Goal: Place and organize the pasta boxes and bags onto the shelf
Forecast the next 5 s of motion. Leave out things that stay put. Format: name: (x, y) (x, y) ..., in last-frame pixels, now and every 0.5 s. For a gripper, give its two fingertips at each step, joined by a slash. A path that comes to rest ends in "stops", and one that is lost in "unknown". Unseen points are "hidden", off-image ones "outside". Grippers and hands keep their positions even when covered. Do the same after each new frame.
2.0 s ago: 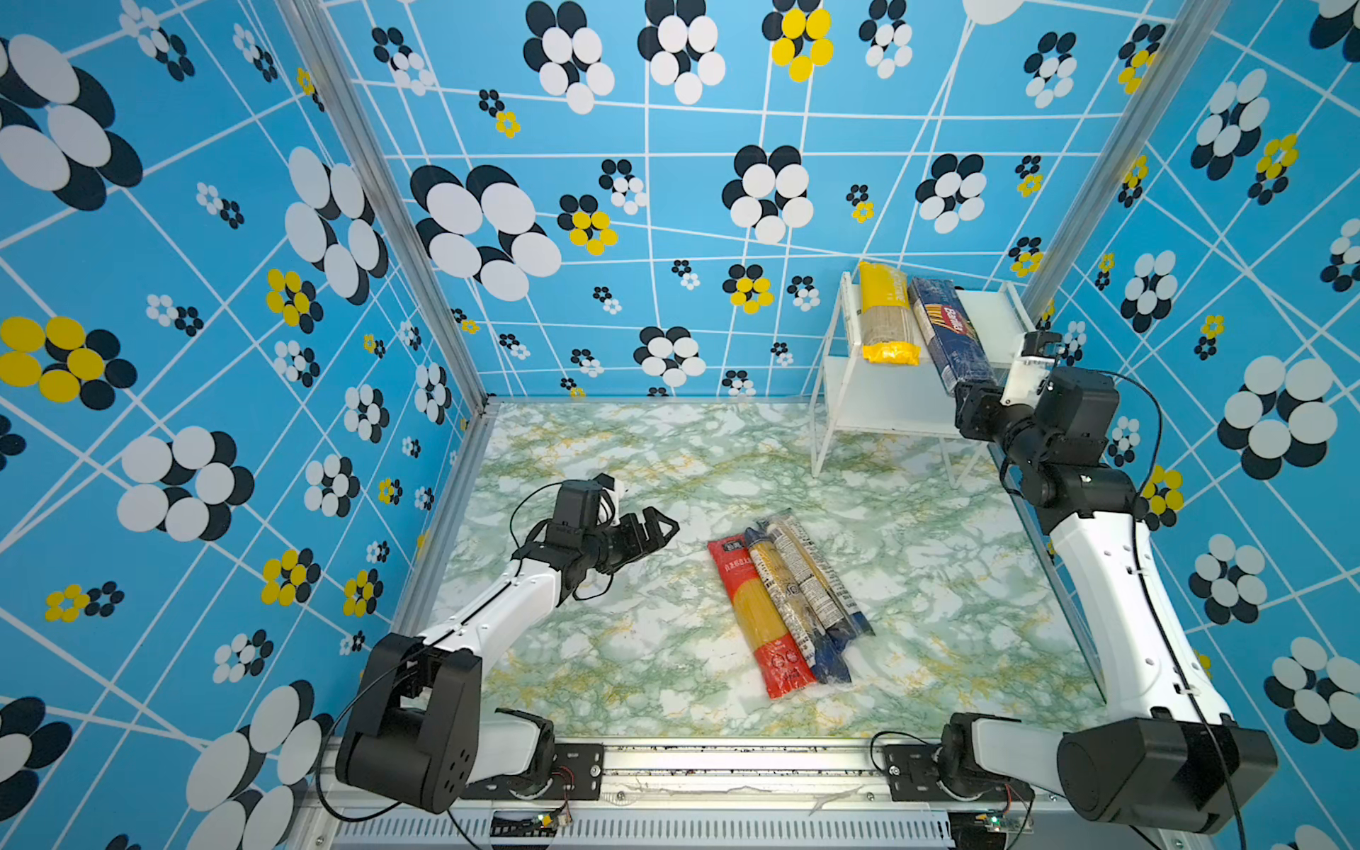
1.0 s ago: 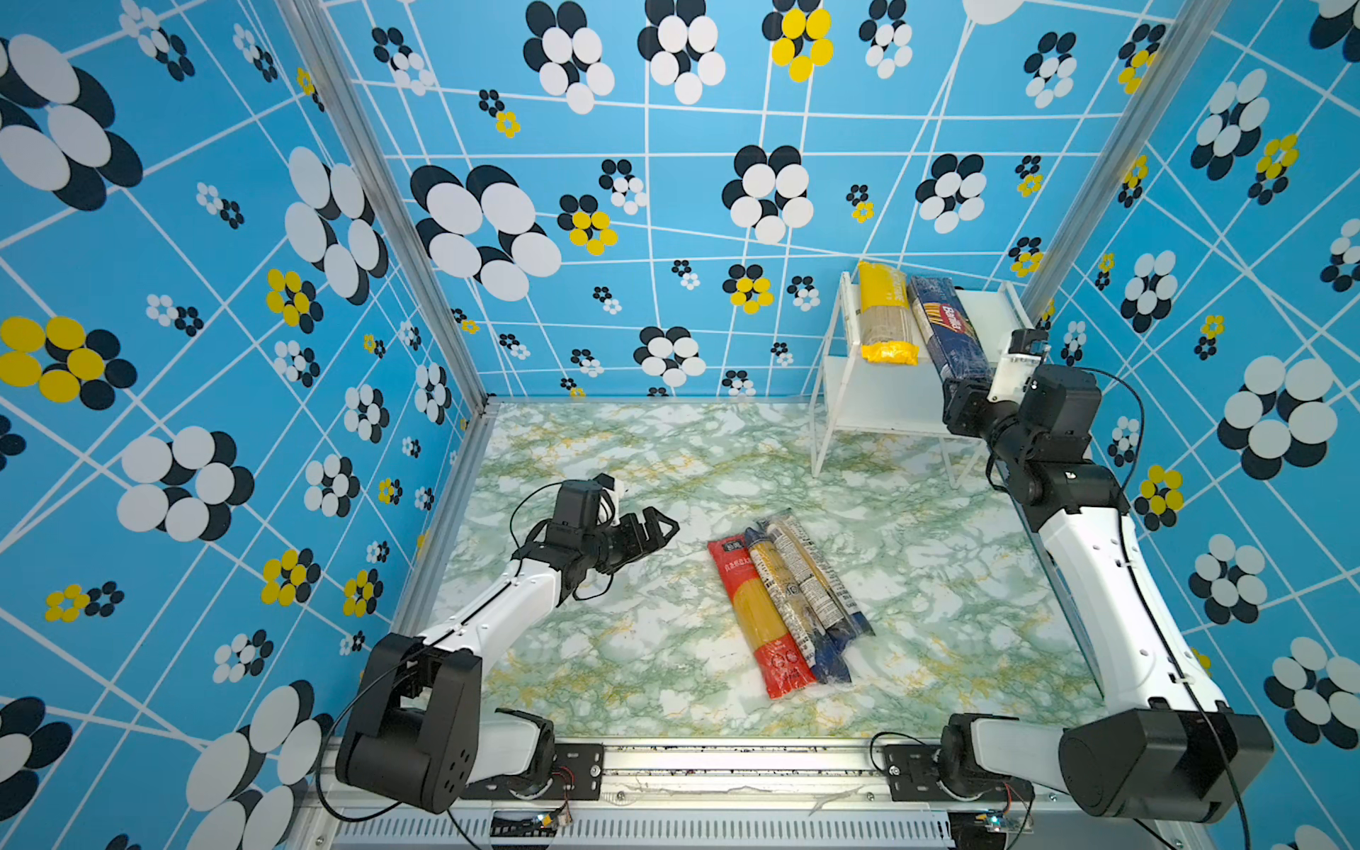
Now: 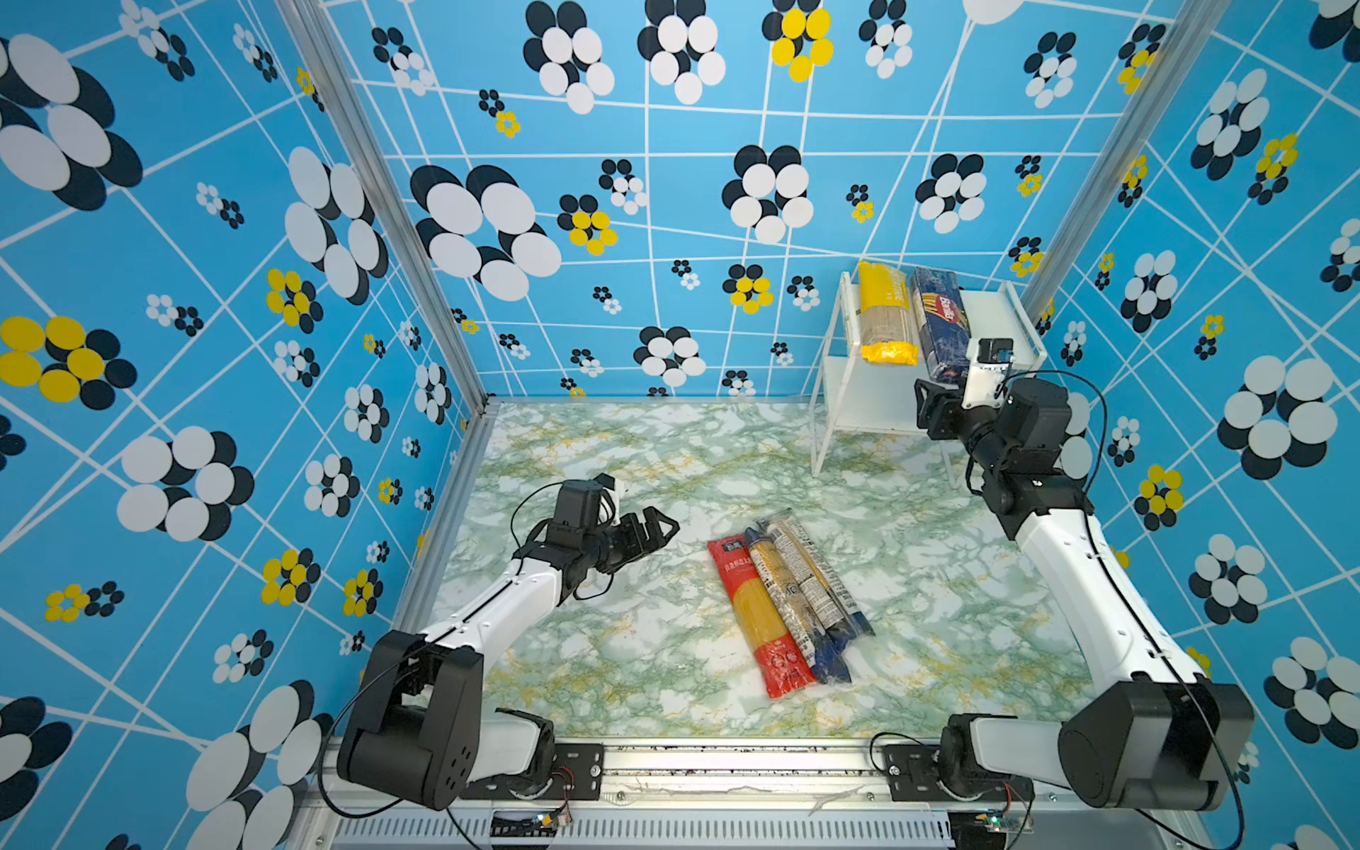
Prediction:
robot's right gripper: (917, 383)/(958, 381) (909, 396)/(950, 391) (923, 397)/(967, 391) (929, 385)/(974, 378) (933, 377)/(976, 373) (940, 370)/(982, 369) (950, 367)/(980, 367) (939, 371)/(982, 370) (941, 367)/(987, 369) (939, 377)/(988, 380) (919, 377)/(982, 377)

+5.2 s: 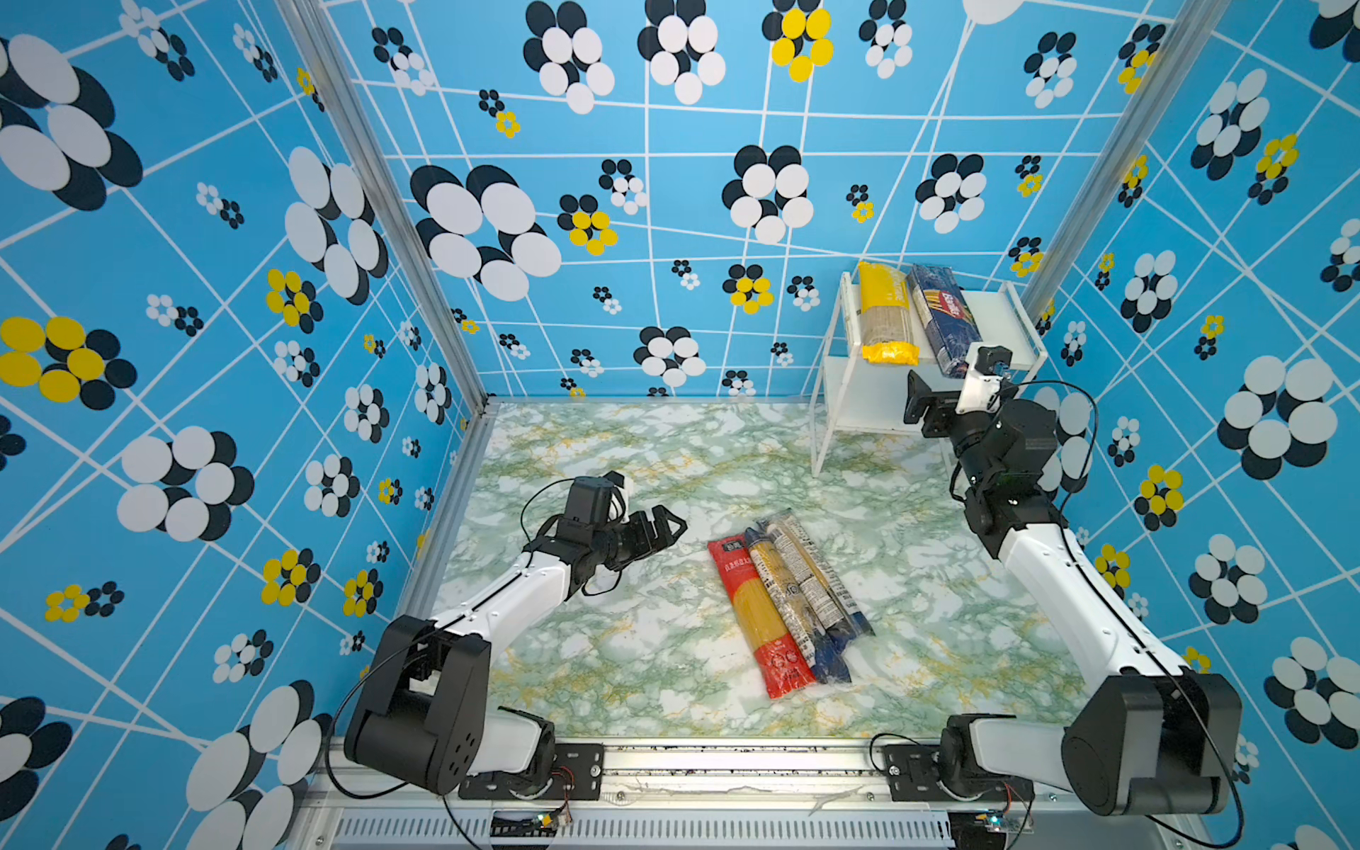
robot's left gripper: (649, 544)/(685, 526) (649, 544)/(685, 526) (649, 544)/(685, 526) (649, 544)/(685, 526) (652, 545)/(688, 528) (660, 548)/(697, 532) (661, 560)/(698, 544) (660, 573)/(698, 558) (659, 579)/(696, 565) stops
robot's right gripper: (911, 373)/(973, 370) (921, 362)/(982, 365) (928, 354)/(988, 364) (922, 378)/(982, 388) (913, 435)/(972, 437) (820, 530)/(866, 519) (766, 611)/(806, 591) (753, 629)/(793, 606) (739, 649)/(779, 624) (744, 654)/(790, 632) (750, 663)/(798, 644)

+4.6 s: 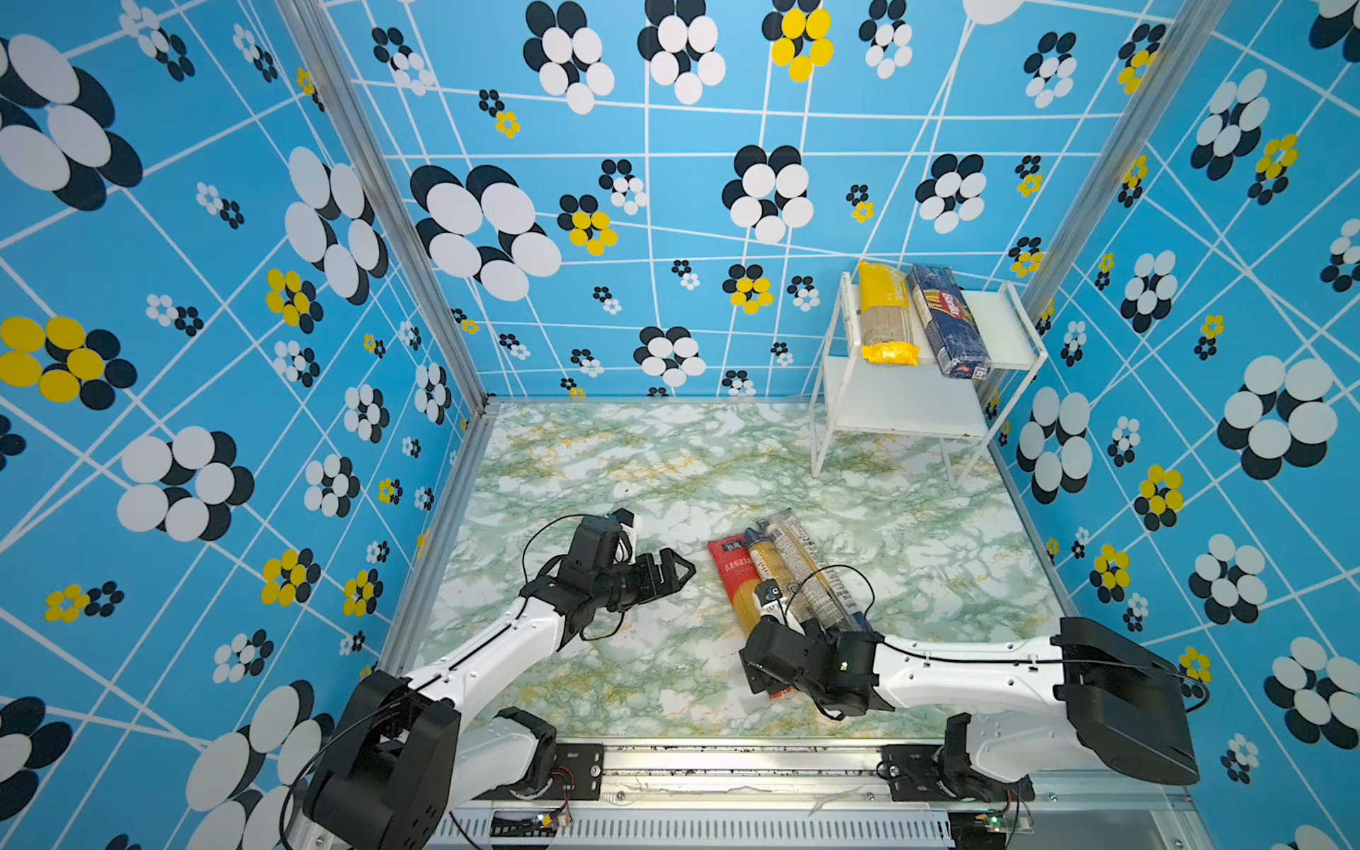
red spaghetti bag: (757, 616) (752, 615) (744, 611) (737, 604) (737, 599) (747, 601) (759, 598) (773, 578) (804, 522) (853, 413) (909, 323)
robot's left gripper: (657, 585)/(694, 570) (658, 585)/(695, 570) (659, 588)/(697, 573) (658, 586)/(696, 571) (656, 585)/(694, 569) (656, 582)/(694, 566) (662, 572)/(699, 557) (663, 570)/(701, 555) (669, 565)/(705, 550) (685, 530)/(719, 518) (690, 522)/(721, 510)
robot's right gripper: (745, 655)/(791, 634) (748, 662)/(796, 643) (736, 655)/(778, 639) (732, 643)/(762, 632) (735, 636)/(757, 628) (749, 637)/(765, 630) (773, 636)/(786, 630) (785, 612)/(797, 607) (811, 572)/(823, 569) (851, 456)/(867, 454) (905, 370)/(924, 369)

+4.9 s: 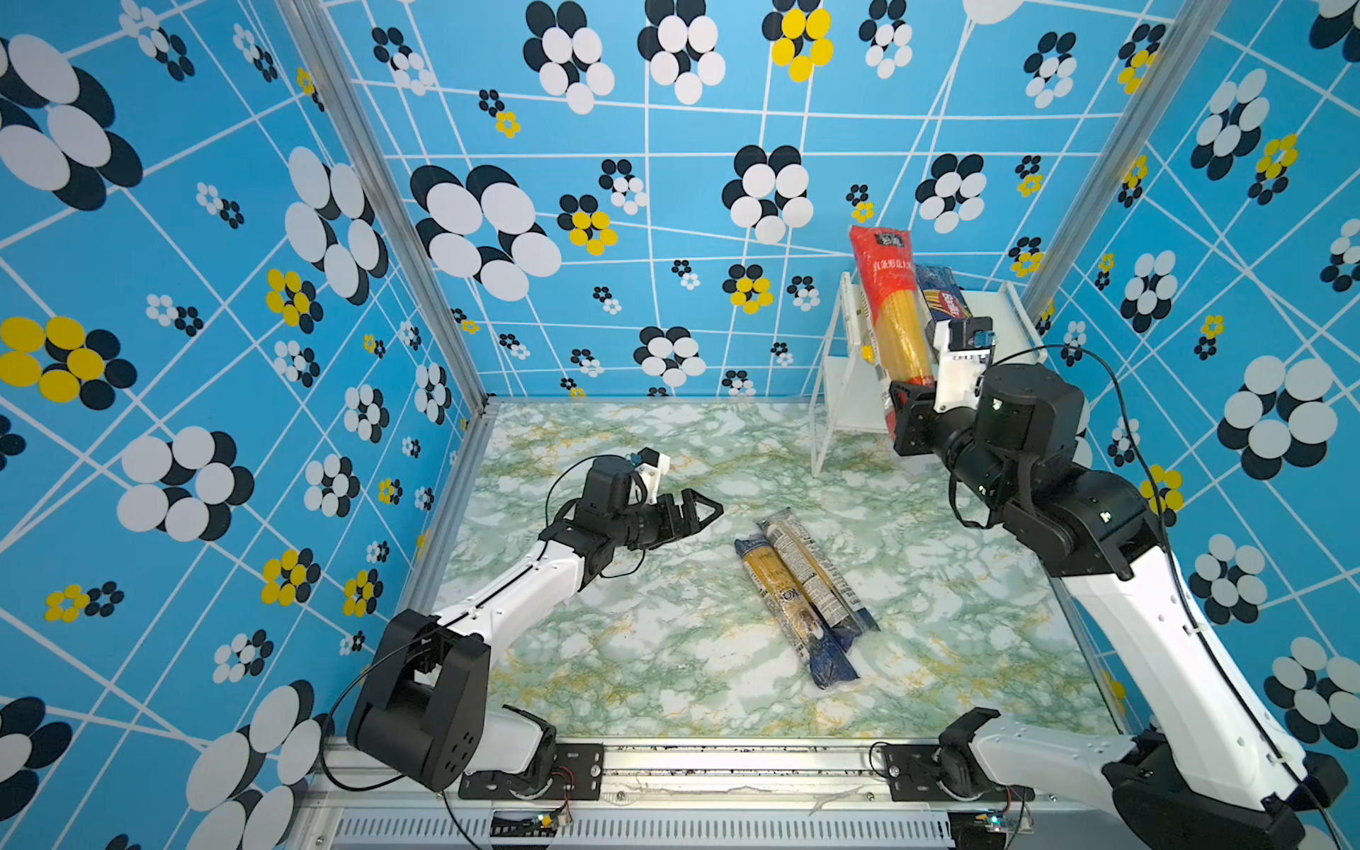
red spaghetti bag: (899, 329) (951, 297) (996, 275) (1016, 289) (1032, 308) (1034, 326) (1028, 339) (1022, 344) stops
robot's right gripper: (894, 385)/(912, 383) (967, 323)/(988, 322) (995, 312)/(1017, 305) (1034, 328)/(1055, 319) (1043, 335)/(1062, 324) (1050, 351)/(1069, 340) (1031, 363)/(1047, 351) (1034, 364)/(1049, 353) (1028, 360)/(1049, 345) (1032, 351)/(1055, 334) (1032, 351)/(1053, 334)

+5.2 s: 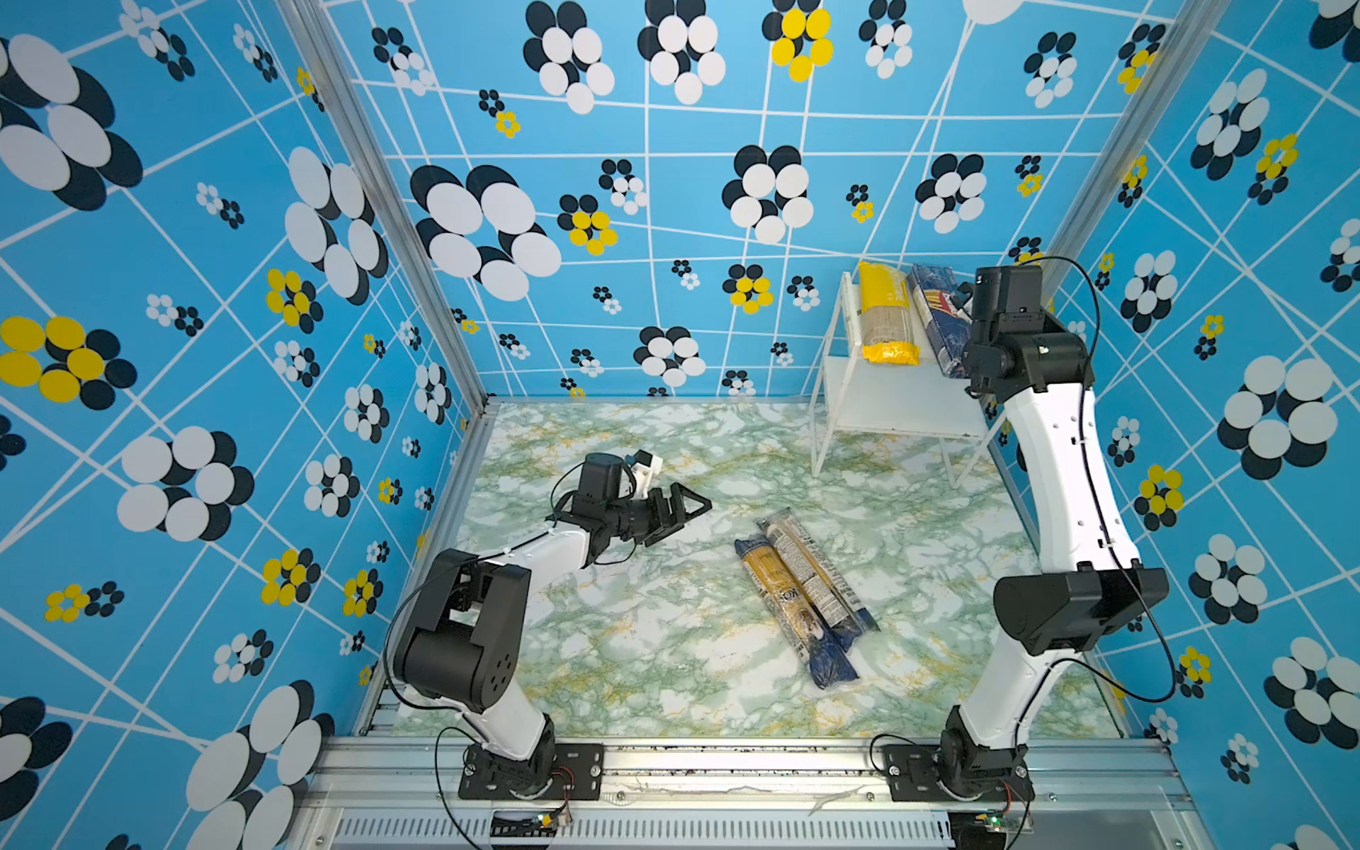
robot's right gripper: (1031, 353)/(1056, 331) (1035, 350)/(1064, 325) (1030, 360)/(1082, 337) (955, 473)/(1004, 463) (917, 501)/(956, 497) (952, 476)/(978, 482) (979, 454)/(990, 461) (1012, 437)/(1017, 442) (1042, 434)/(1047, 439) (1063, 432)/(1067, 438) (1068, 426)/(1073, 433)

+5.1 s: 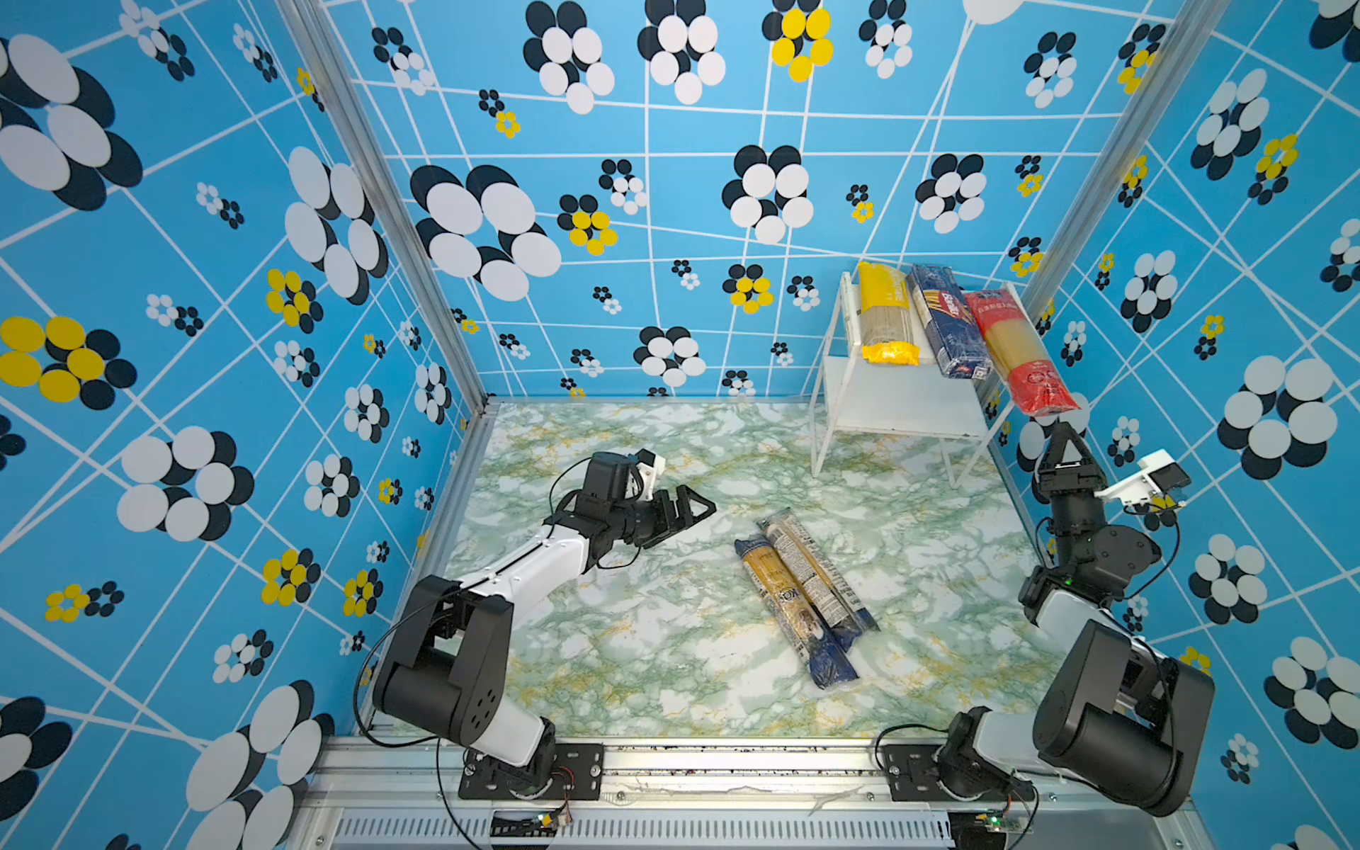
robot's left gripper: (683, 525)/(714, 509) (684, 525)/(715, 510) (685, 526)/(715, 510) (684, 529)/(715, 512) (685, 528)/(715, 511) (684, 527)/(715, 511) (684, 525)/(715, 509) (686, 522)/(717, 508) (689, 533)/(722, 520) (687, 546)/(722, 533) (685, 554)/(721, 540)
robot's right gripper: (1062, 424)/(1067, 430) (1053, 415)/(1059, 421) (1046, 405)/(1053, 411) (1029, 394)/(1037, 401) (1024, 385)/(1032, 392) (1023, 380)/(1036, 393) (1023, 394)/(1045, 411) (973, 451)/(1003, 460) (909, 526)/(937, 535) (834, 590)/(864, 593) (801, 616)/(836, 609)

